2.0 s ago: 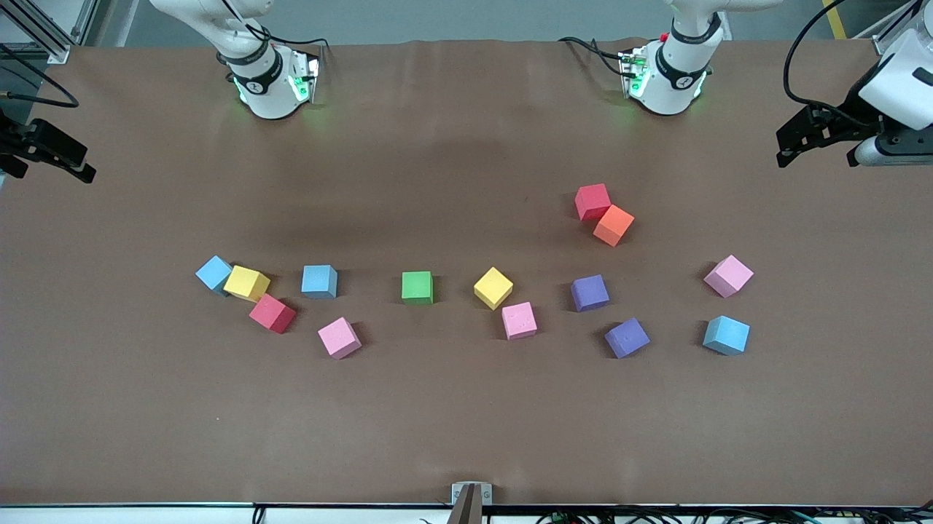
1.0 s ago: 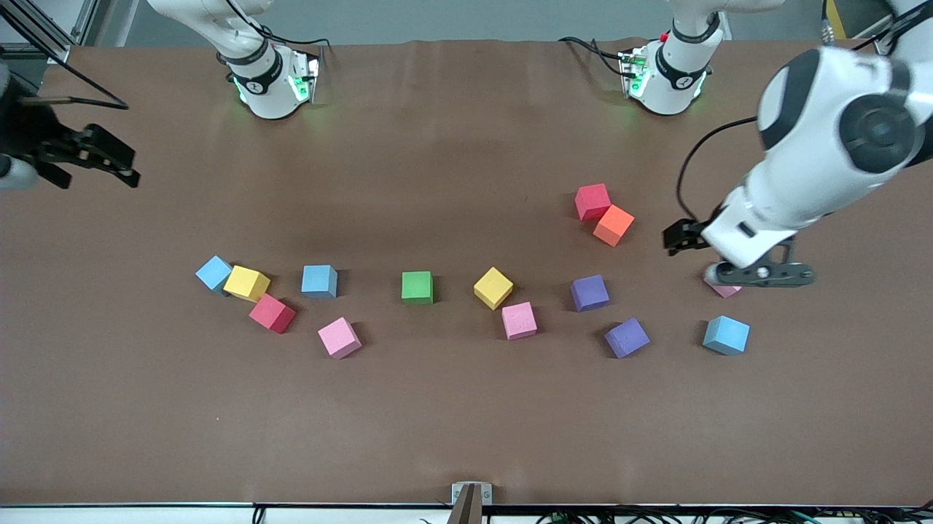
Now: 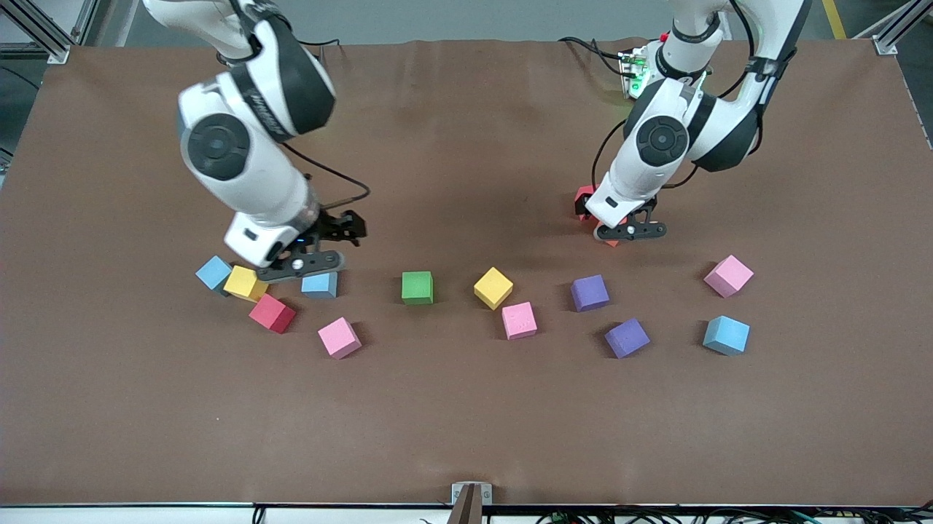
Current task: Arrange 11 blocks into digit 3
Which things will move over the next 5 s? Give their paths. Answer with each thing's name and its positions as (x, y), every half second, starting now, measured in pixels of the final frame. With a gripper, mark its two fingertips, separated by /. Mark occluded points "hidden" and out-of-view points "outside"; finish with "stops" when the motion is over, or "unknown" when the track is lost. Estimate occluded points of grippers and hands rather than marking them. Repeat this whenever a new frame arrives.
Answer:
red block: (592, 202) (592, 202) (592, 202) (592, 202) (592, 202) (592, 202) (592, 202) (555, 198) (508, 193) (477, 190) (470, 189)
green block: (417, 287) (417, 287) (417, 287) (417, 287) (417, 287) (417, 287) (417, 287) (416, 287) (414, 288) (399, 287) (382, 265)
robot's left gripper: (586, 216)/(627, 213) (581, 210)/(618, 206) (570, 203)/(606, 198) (572, 202)/(608, 197) (574, 202)/(610, 197) (574, 198)/(610, 193) (573, 201)/(603, 195) (551, 201)/(573, 196) (492, 188)/(515, 185) (463, 184)/(485, 183) (456, 187)/(478, 186)
robot's right gripper: (310, 251)/(358, 242) (369, 269)/(412, 262) (398, 277)/(437, 271) (398, 280)/(436, 275) (392, 283)/(430, 280) (395, 281)/(433, 278) (397, 282)/(435, 279) (400, 284)/(433, 282) (400, 290)/(424, 289) (383, 292)/(407, 282) (364, 268)/(380, 249)

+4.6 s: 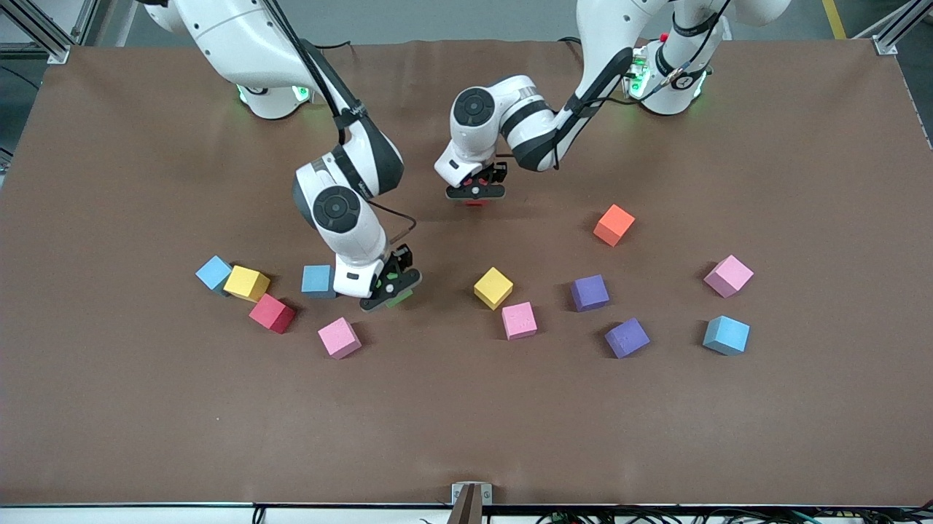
green block: (395, 287) (378, 259) (376, 248) (376, 245) (375, 240) (394, 222) (415, 202) (431, 192) (439, 191) stops
yellow block: (493, 287) (493, 287) (493, 287) (493, 287) (493, 287) (493, 287) (493, 287) (493, 287) (494, 293) (502, 266) (505, 234)
robot's left gripper: (463, 184)/(485, 184) (457, 188)/(478, 187) (453, 190)/(482, 189) (448, 197)/(485, 195) (494, 243)/(534, 232) (509, 291)/(541, 266) (495, 307)/(519, 279) (486, 304)/(508, 276) (493, 307)/(503, 286) (505, 280)/(510, 258) (519, 239)/(516, 218)
robot's right gripper: (378, 289)/(400, 276) (362, 261)/(376, 241) (364, 253)/(372, 231) (366, 252)/(370, 230) (363, 248)/(367, 225) (390, 218)/(391, 197) (416, 198)/(417, 178) (424, 202)/(426, 182) (434, 201)/(435, 180) stops

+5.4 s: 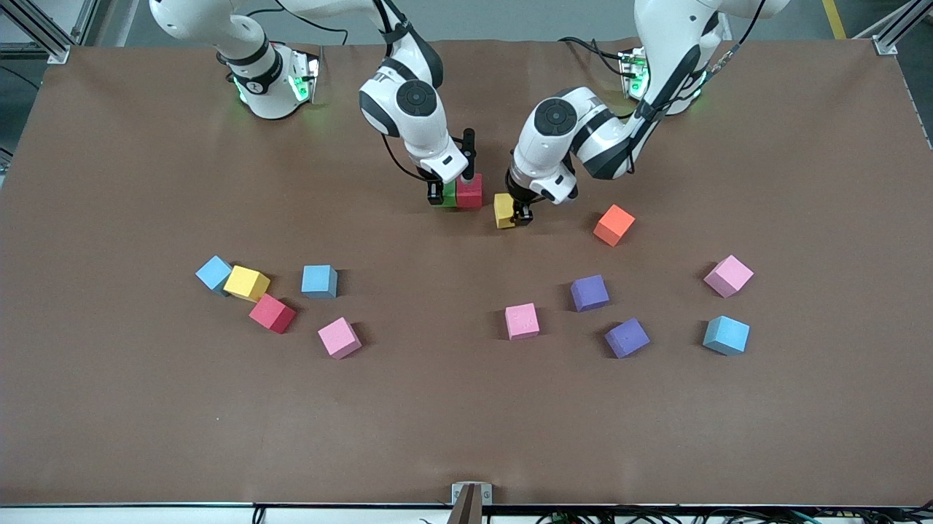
yellow block: (507, 210) (503, 201) (499, 195) stops
pink block: (340, 338) (340, 338) (340, 338) (340, 338) (340, 338) (340, 338) (341, 337) (344, 336) (354, 331) (392, 289) (426, 244)
robot's left gripper: (513, 220)/(510, 199) (510, 211)/(507, 191) (504, 205)/(501, 185) (498, 202)/(496, 182) (497, 202)/(495, 182) (495, 204)/(493, 172) (501, 197)/(499, 163) (517, 215)/(518, 178) (561, 272)/(574, 233) (602, 300)/(629, 267) (611, 304)/(650, 284)
robot's right gripper: (439, 201)/(440, 180) (439, 206)/(440, 174) (432, 197)/(434, 163) (376, 234)/(391, 197) (328, 297)/(354, 261) (316, 332)/(352, 308) (314, 349)/(350, 327) (324, 351)/(358, 330) (345, 340)/(366, 327) (391, 286)/(414, 280) (417, 245)/(439, 244)

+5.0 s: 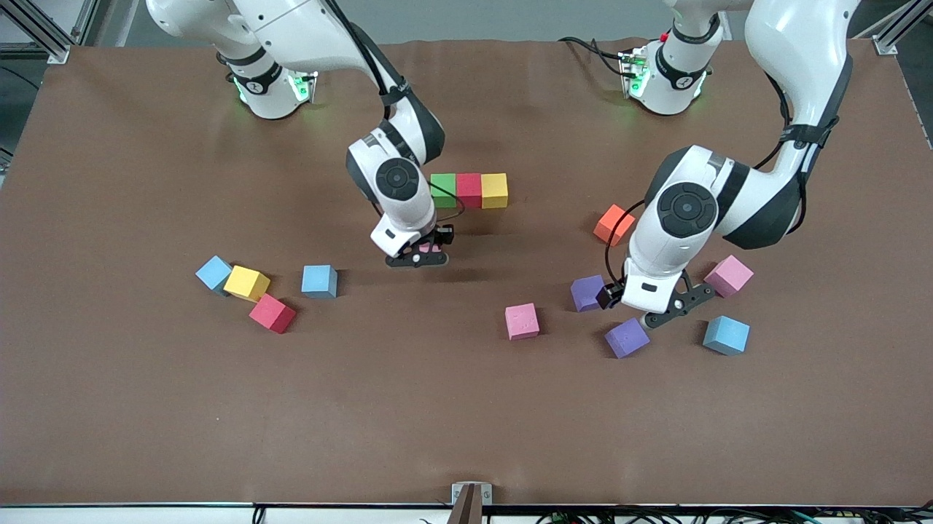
pink block: (426, 246) (436, 227) (440, 221) stops
pink block: (522, 322) (522, 322) (522, 322) (522, 322) (522, 322) (522, 322) (522, 322) (522, 322) (522, 322) (522, 328) (545, 334)
robot's left gripper: (611, 303)/(649, 283) (627, 305)/(673, 295) (619, 301)/(666, 295) (602, 298)/(646, 293) (549, 298)/(591, 297) (531, 306)/(573, 306) (523, 320)/(564, 320) (507, 327)/(545, 324) (508, 327)/(536, 324) (509, 331)/(532, 328) (522, 334)/(546, 330)
robot's right gripper: (416, 247)/(438, 246) (428, 230)/(450, 230) (431, 226)/(453, 226) (431, 223)/(453, 222) (429, 221)/(455, 220) (420, 222)/(458, 222) (370, 246)/(411, 243) (306, 275)/(347, 271) (290, 287)/(329, 283) (293, 286)/(331, 281) (305, 288)/(330, 285)

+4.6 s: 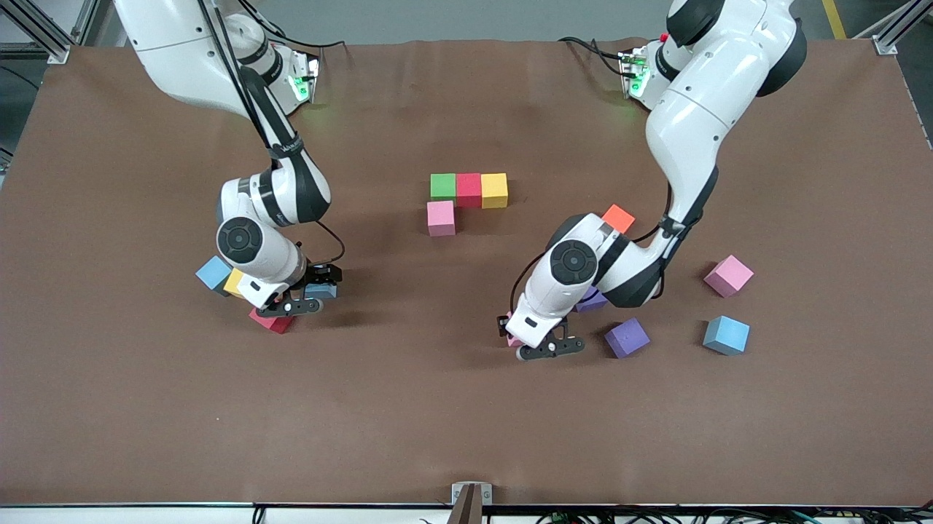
pink block: (522, 330) (552, 334) (577, 337) (581, 335) (585, 333) (586, 329) (584, 327) (582, 325) stops
light blue block: (319, 281) (327, 284) (343, 285) (389, 279) (431, 271) (442, 258) (445, 251) (445, 247) stops
robot's left gripper: (510, 335)/(533, 331) (531, 334)/(556, 329) (569, 343)/(594, 335) (571, 343)/(596, 335) (577, 336)/(603, 328) (578, 333)/(604, 325) (577, 332)/(603, 324) (576, 330)/(602, 321) stops
robot's right gripper: (295, 286)/(332, 282) (307, 288)/(330, 285) (330, 293)/(353, 289) (385, 288)/(408, 286) (420, 271)/(442, 268) (427, 261)/(449, 257) (430, 257)/(452, 252) (432, 253)/(453, 248) (433, 249)/(454, 245) (433, 247)/(454, 243) (418, 251)/(458, 246)

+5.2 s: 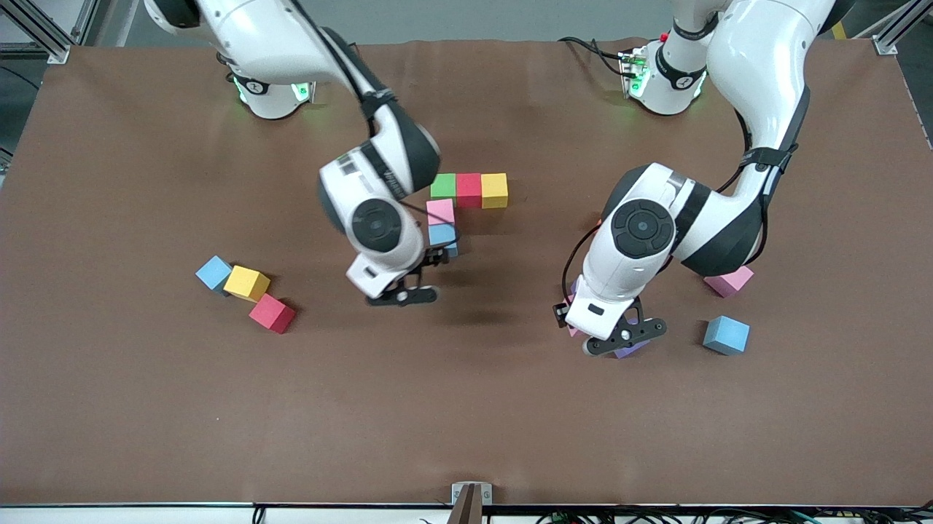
pink block: (579, 320) (554, 308) (525, 291) (508, 273) (494, 261) (481, 251) (476, 246) (473, 242) stops
red block: (273, 313) hidden hidden (273, 313) (273, 313) (273, 313) (273, 313) (273, 313) (310, 310) (352, 309) (389, 309)
robot's left gripper: (571, 324)/(597, 316) (552, 314)/(575, 304) (517, 293)/(532, 275) (510, 285)/(515, 263) (497, 270)/(496, 248) (488, 260)/(483, 239) (481, 257)/(478, 236) (479, 251)/(476, 231) stops
robot's right gripper: (388, 266)/(431, 263) (300, 311)/(342, 303) (261, 320)/(301, 317) (246, 310)/(283, 321) (251, 302)/(282, 321) (251, 309)/(281, 328) (252, 305)/(282, 324) (261, 308)/(280, 320) (289, 307)/(311, 316) (343, 306)/(367, 310) (378, 305)/(402, 307)

